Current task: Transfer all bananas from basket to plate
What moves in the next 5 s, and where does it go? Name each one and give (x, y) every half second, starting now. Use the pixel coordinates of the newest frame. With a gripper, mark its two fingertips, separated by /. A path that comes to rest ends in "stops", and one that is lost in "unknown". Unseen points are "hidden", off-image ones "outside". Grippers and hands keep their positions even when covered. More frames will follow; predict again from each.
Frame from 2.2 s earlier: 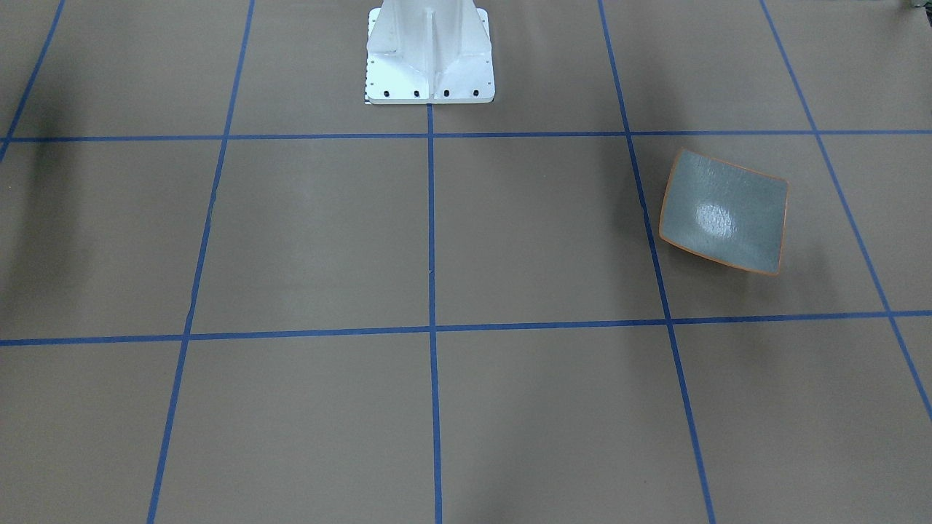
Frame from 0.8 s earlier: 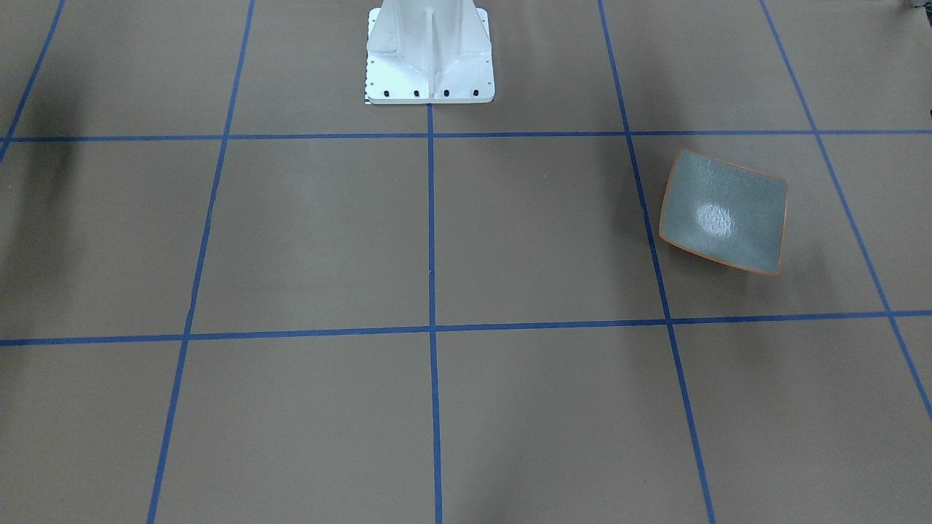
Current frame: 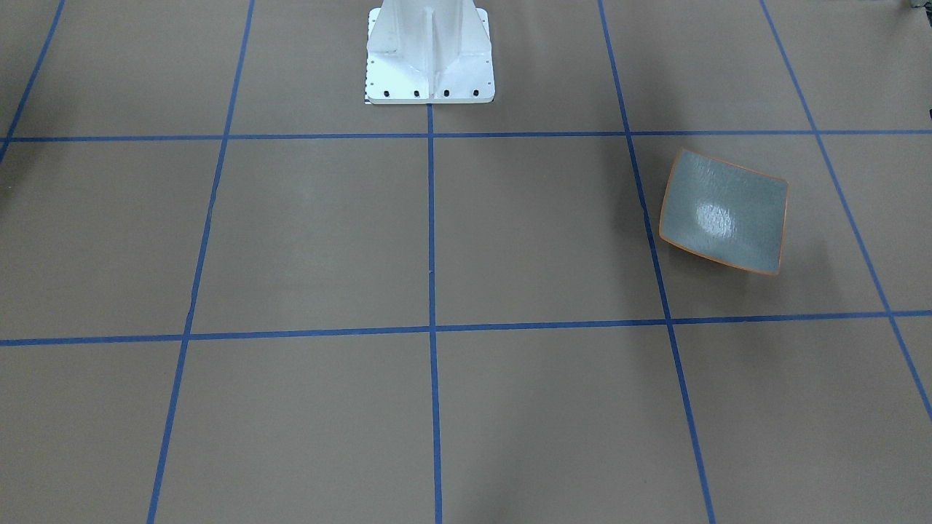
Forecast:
straighter yellow banana: hidden hidden hidden hidden hidden hidden hidden hidden (51, 287) (239, 263) (365, 241)
robot's left gripper: outside outside outside outside outside outside outside outside outside/(909, 223) (839, 250)/(786, 226) (716, 237)/(673, 222)
robot's right gripper: outside outside outside outside outside outside outside outside (5, 228)/outside (218, 231)/(192, 243) (395, 200)/(370, 213)

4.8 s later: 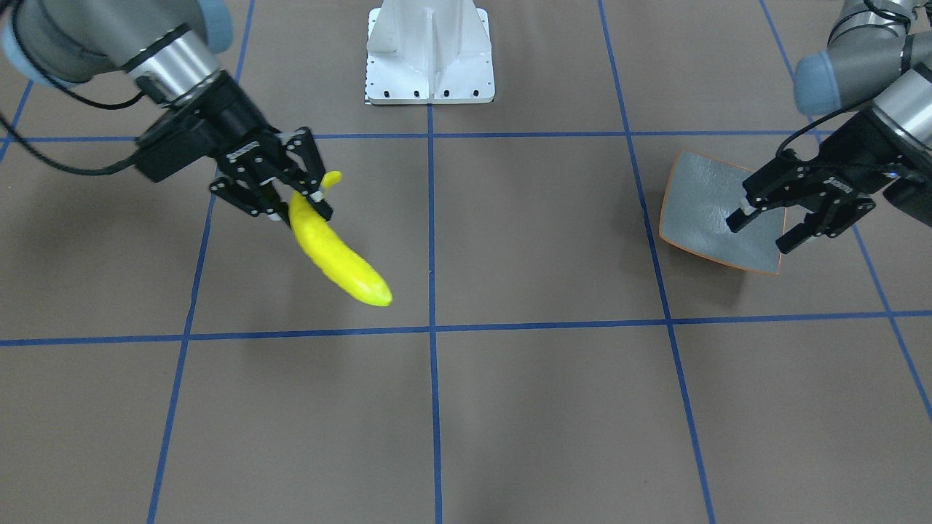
straighter yellow banana: (333, 250) (397, 232) (461, 213) (494, 202) (494, 199) (495, 196) (521, 201) (558, 210) (605, 217) (701, 219) (737, 220)
robot's left gripper: (779, 247)/(732, 226) (655, 221)/(617, 215) (566, 197)/(532, 192) (515, 188)/(486, 188) (509, 191)/(481, 191) (489, 190)/(474, 188) (490, 193)/(477, 192) (510, 204)/(498, 204) (604, 215)/(593, 217) (711, 213)/(698, 214) (758, 225)/(741, 226)
robot's right gripper: (325, 220)/(300, 232) (437, 186)/(412, 200) (479, 182)/(453, 196) (488, 173)/(462, 188) (491, 167)/(465, 182) (493, 164)/(467, 179) (497, 150)/(463, 171) (472, 132)/(418, 167) (374, 187)/(319, 210) (284, 228)/(223, 242) (190, 234)/(125, 252)

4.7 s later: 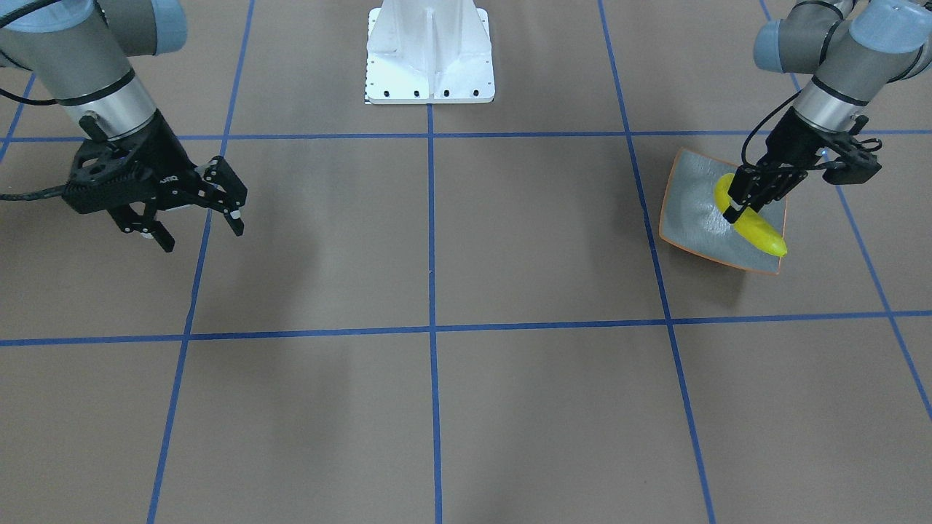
straighter yellow banana: (748, 220) (726, 221) (717, 221) stops
robot's left gripper: (744, 219)/(728, 221) (760, 227)/(742, 227) (774, 218)/(731, 213) (778, 201)/(735, 188) (770, 197)/(726, 177) (770, 191)/(727, 167) stops
robot's right gripper: (239, 234)/(175, 249) (148, 231)/(81, 251) (79, 215)/(12, 239) outside outside outside outside outside outside outside outside

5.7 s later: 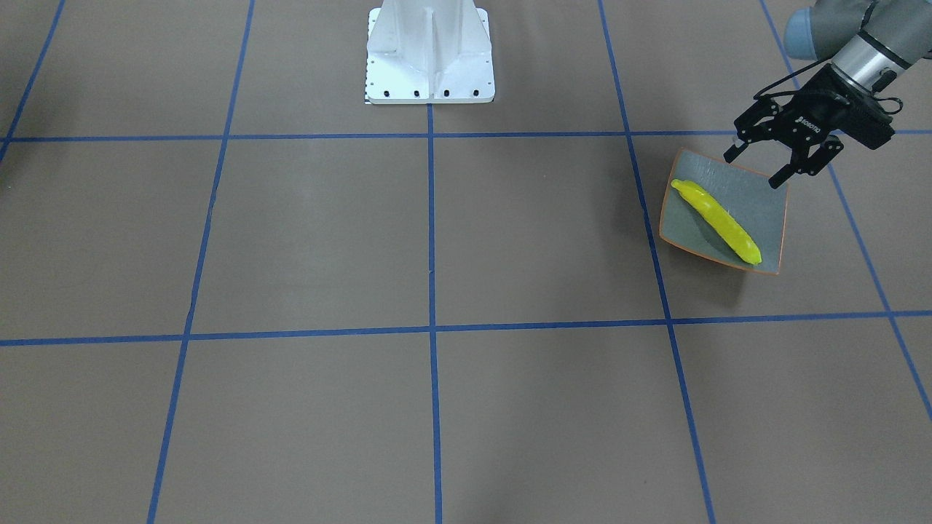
curved yellow banana: hidden hidden hidden hidden (376, 223) (414, 200) (461, 172) (470, 160) (473, 152) (476, 143) (480, 145)
robot's left gripper: (770, 186)/(728, 162) (753, 191)/(711, 164) (678, 193)/(639, 157) (592, 167)/(556, 127) (555, 153)/(520, 112) (520, 130)/(486, 86) (498, 116)/(464, 70) (493, 114)/(460, 68) (488, 112)/(460, 73) (484, 110)/(458, 74) (477, 105)/(461, 83)
robot's right gripper: outside outside outside (117, 269)/(94, 269) (353, 234)/(324, 238) (447, 189)/(418, 198) (474, 167)/(445, 179) (487, 148)/(460, 164) (482, 143)/(456, 160) (487, 132)/(461, 150) (488, 132)/(462, 149)

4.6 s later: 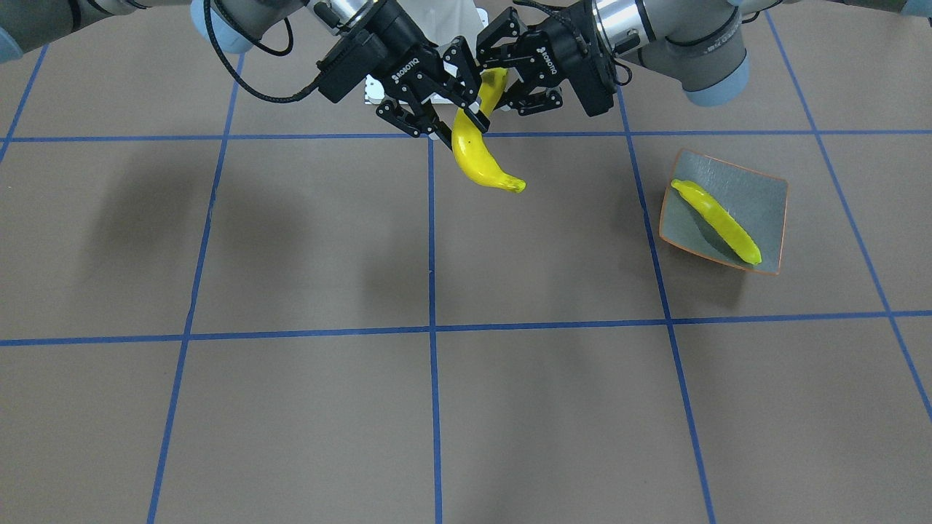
curved yellow banana: (476, 141) (481, 146) (515, 160) (617, 188) (750, 200) (775, 195) (745, 202) (732, 205) stops
robot's left gripper: (483, 109)/(458, 75) (478, 106)/(462, 84) (494, 116)/(478, 96) (599, 154)/(584, 142) (716, 165)/(703, 161) (751, 163)/(738, 162) (747, 169)/(732, 167) (756, 164)/(723, 157) (752, 160)/(718, 150) stops
robot's right gripper: (487, 131)/(461, 149) (487, 133)/(460, 151) (472, 133)/(420, 166) (346, 196)/(293, 220) (251, 234)/(193, 252) (186, 248)/(126, 269) (108, 240)/(46, 265) (64, 239)/(1, 265) outside outside outside

